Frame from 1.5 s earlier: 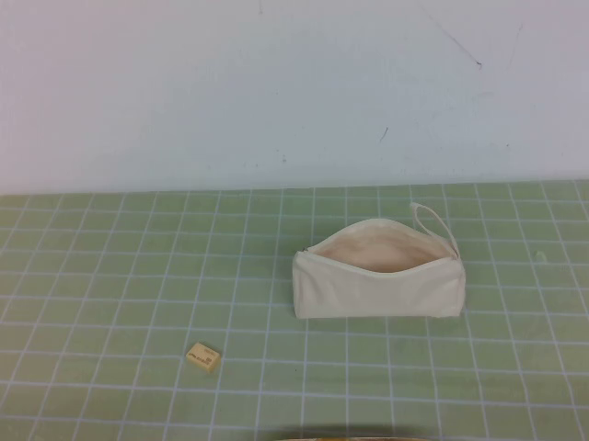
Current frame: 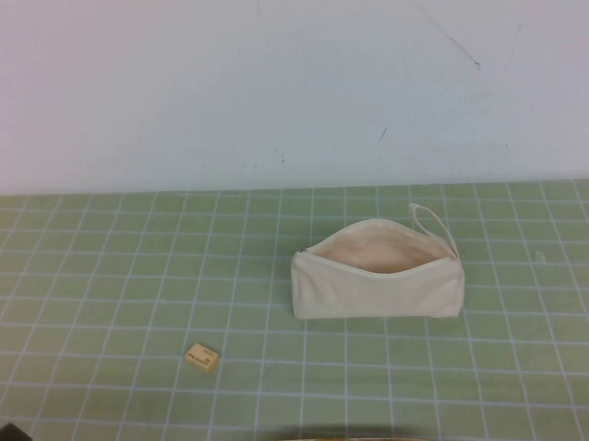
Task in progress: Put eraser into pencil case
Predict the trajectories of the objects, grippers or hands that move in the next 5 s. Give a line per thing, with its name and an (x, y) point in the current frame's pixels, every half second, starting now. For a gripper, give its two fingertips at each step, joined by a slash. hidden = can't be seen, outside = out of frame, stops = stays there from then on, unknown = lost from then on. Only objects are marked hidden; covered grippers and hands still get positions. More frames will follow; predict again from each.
robot's left gripper: outside outside (106, 338)/(125, 348) (164, 335)/(201, 353) (186, 352)/(220, 368) (197, 328)/(219, 337) (356, 201)/(379, 212) (345, 209)/(378, 226) (301, 167)/(301, 167) (218, 308)/(218, 308) (130, 283)/(130, 283)

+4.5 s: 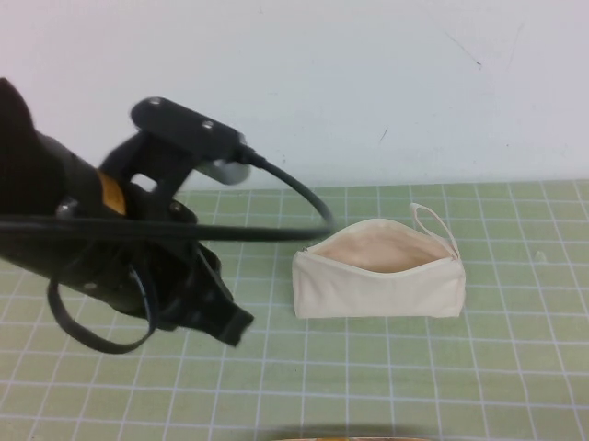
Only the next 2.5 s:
robot's left gripper: (218, 308)/(218, 308) (130, 283)/(130, 283) outside outside stops

